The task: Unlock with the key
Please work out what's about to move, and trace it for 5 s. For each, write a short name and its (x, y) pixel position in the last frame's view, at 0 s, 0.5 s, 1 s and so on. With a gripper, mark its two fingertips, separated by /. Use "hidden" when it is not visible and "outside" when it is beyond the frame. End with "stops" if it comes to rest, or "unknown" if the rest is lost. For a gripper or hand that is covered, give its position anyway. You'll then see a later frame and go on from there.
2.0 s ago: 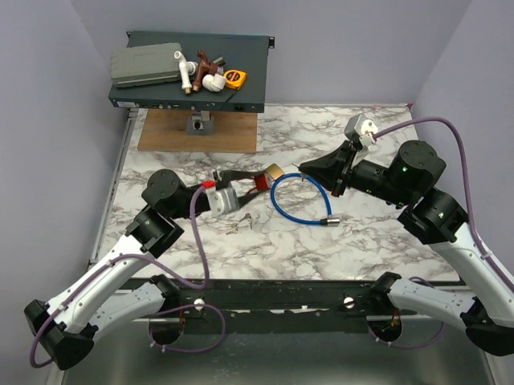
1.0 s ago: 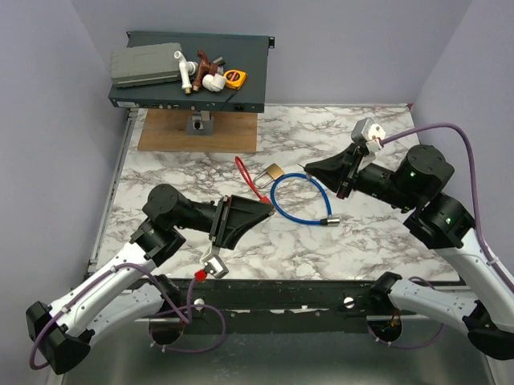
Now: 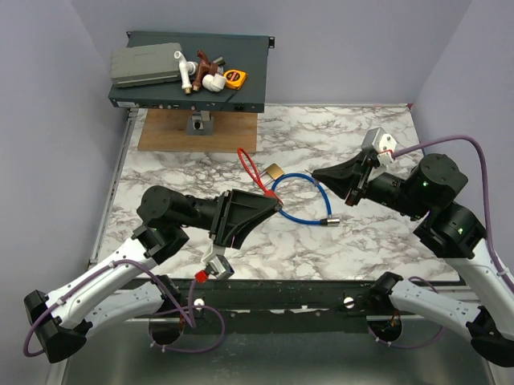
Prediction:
red cable padlock: (260, 178) (254, 171) (247, 164) (248, 166) (249, 168) (249, 168) (249, 168) (250, 169) (251, 170) (251, 168) (250, 165)
small silver keys on a ring: (314, 176) (300, 184) (287, 192) (284, 189) (282, 186) (282, 186) (281, 186) (281, 185) (280, 184) (281, 180) (281, 174)
robot's left gripper: (278, 202)/(282, 205) (278, 170)/(279, 177) (272, 169)/(272, 176) (272, 174)/(272, 181) (272, 175)/(273, 182) (273, 175)/(273, 182) (273, 177)/(273, 183) (273, 177)/(273, 184) (276, 178)/(275, 185) (274, 171)/(275, 180) (272, 164)/(275, 173)
robot's right gripper: (312, 172)/(312, 172) (297, 180)/(297, 180) (283, 185)/(283, 185) (280, 182)/(280, 182) (279, 182)/(279, 182) (278, 182)/(278, 182) (279, 181)/(279, 181) (278, 180)/(278, 180) (275, 178)/(275, 178) (276, 176)/(276, 176) (278, 170)/(278, 170)

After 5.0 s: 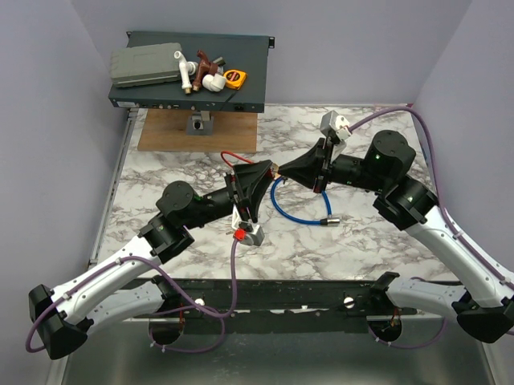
red cable padlock: (250, 165) (249, 164) (250, 164) (250, 166) (252, 169) (254, 171) (255, 171) (258, 176) (262, 182) (261, 175) hidden
small silver keys on a ring: (281, 174) (281, 175) (280, 176) (281, 178) (282, 178) (282, 175) (281, 173) (281, 174) (280, 177) (283, 194) hidden
robot's left gripper: (272, 164)/(275, 173) (272, 168)/(274, 176) (273, 164)/(276, 173) (273, 169)/(275, 177) (276, 175)/(277, 183) (274, 166)/(278, 176) (276, 165)/(280, 175) (275, 165)/(279, 175) (282, 179)/(284, 190) (279, 165)/(284, 176) (278, 167)/(282, 177)

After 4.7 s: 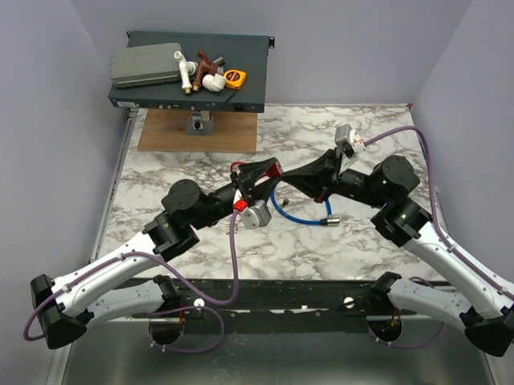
red cable padlock: (259, 170) hidden hidden hidden hidden hidden hidden hidden hidden (239, 237) (239, 237)
small silver keys on a ring: (284, 203) hidden hidden hidden (284, 245) hidden hidden (279, 240) (278, 229) (276, 223) (274, 220)
robot's left gripper: (278, 161)/(283, 172) (268, 159)/(272, 170) (244, 196)/(247, 206) (243, 215)/(244, 224) (248, 210)/(250, 219) (252, 217)/(253, 226) (251, 221)/(252, 230) (253, 229)/(253, 238) (268, 208)/(267, 236) (273, 217)/(272, 225) (273, 220)/(273, 221)
robot's right gripper: (280, 175)/(280, 175) (278, 182)/(281, 177) (277, 232)/(290, 223) (277, 244)/(283, 240) (278, 242)/(278, 242) (279, 232)/(281, 231) (276, 248)/(281, 245) (281, 236)/(281, 236) (282, 224)/(283, 224) (278, 217)/(278, 217) (274, 215)/(274, 215)

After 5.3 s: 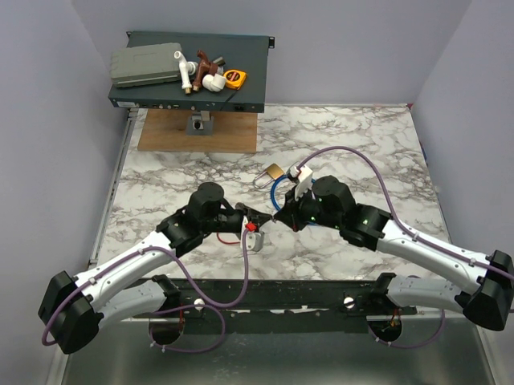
small silver keys on a ring: (274, 220) (273, 218) (272, 218) (272, 219) (274, 219) (271, 212) (268, 217) (266, 228) (270, 229) (272, 228) (274, 227)
robot's left gripper: (272, 217)/(272, 218) (272, 213)/(272, 216) (271, 213)/(270, 221) (275, 223)/(274, 226) (273, 220)/(273, 220) (271, 215)/(271, 215) (265, 224)/(265, 224) (262, 234)/(262, 235) (266, 236)/(266, 236) (269, 232)/(268, 232) (269, 228)/(268, 228)
robot's right gripper: (274, 215)/(274, 215) (275, 214)/(275, 214) (274, 214)/(274, 214) (273, 212)/(273, 212) (274, 214)/(275, 214) (274, 217)/(283, 206) (280, 210)/(288, 197) (279, 218)/(277, 206) (277, 220)/(273, 211) (272, 220)/(271, 215) (272, 223)/(272, 222)

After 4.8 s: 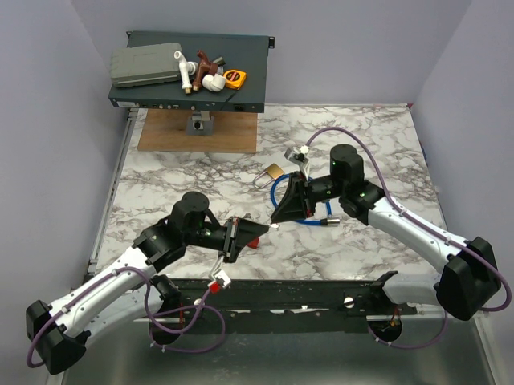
small silver keys on a ring: (274, 227) (275, 228) (277, 228) (277, 226) (278, 220) (279, 210) (283, 202) (282, 194) (279, 188) stops
robot's left gripper: (268, 229)/(268, 229) (270, 227)/(270, 227) (271, 225)/(271, 225) (271, 216)/(266, 220) (272, 199)/(270, 218) (272, 204)/(272, 214) (271, 199)/(274, 224) (279, 186)/(284, 212) (283, 180)/(286, 192) (286, 187)/(286, 187) (280, 194)/(280, 195)
robot's right gripper: (272, 221)/(271, 219) (272, 224)/(272, 224) (275, 225)/(275, 225) (276, 223)/(276, 223) (277, 214)/(277, 214) (279, 209)/(279, 209) (282, 200)/(282, 200) (281, 187)/(281, 187) (280, 180)/(280, 180) (281, 176)/(281, 176) (283, 176)/(283, 176)

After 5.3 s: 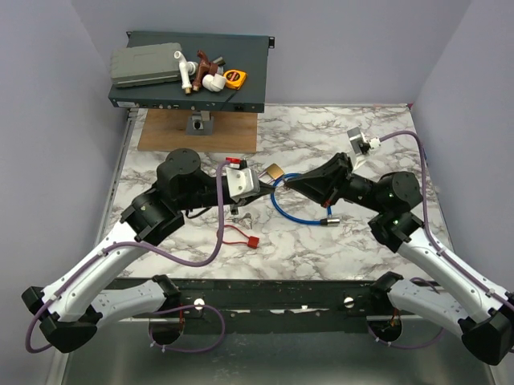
small silver keys on a ring: (281, 187) (276, 204) (277, 204) (278, 205) (278, 206) (277, 206) (278, 200) (281, 204) (292, 204) (301, 194) (304, 185)
robot's left gripper: (275, 189)/(276, 189) (273, 200)/(273, 200) (275, 201)/(275, 202) (278, 198)/(278, 199) (281, 195)/(281, 196) (283, 194)/(283, 195) (283, 189)/(284, 197) (266, 167)/(268, 202) (251, 216)/(245, 241) (259, 222)/(251, 241) (262, 237)/(254, 251)
robot's right gripper: (287, 180)/(287, 180) (297, 178)/(301, 167) (285, 204)/(287, 188) (285, 206)/(285, 189) (281, 206)/(279, 194) (278, 198)/(278, 198) (275, 193)/(275, 193) (278, 200)/(278, 200) (293, 201)/(293, 201) (301, 189)/(301, 188) (303, 180)/(303, 180)

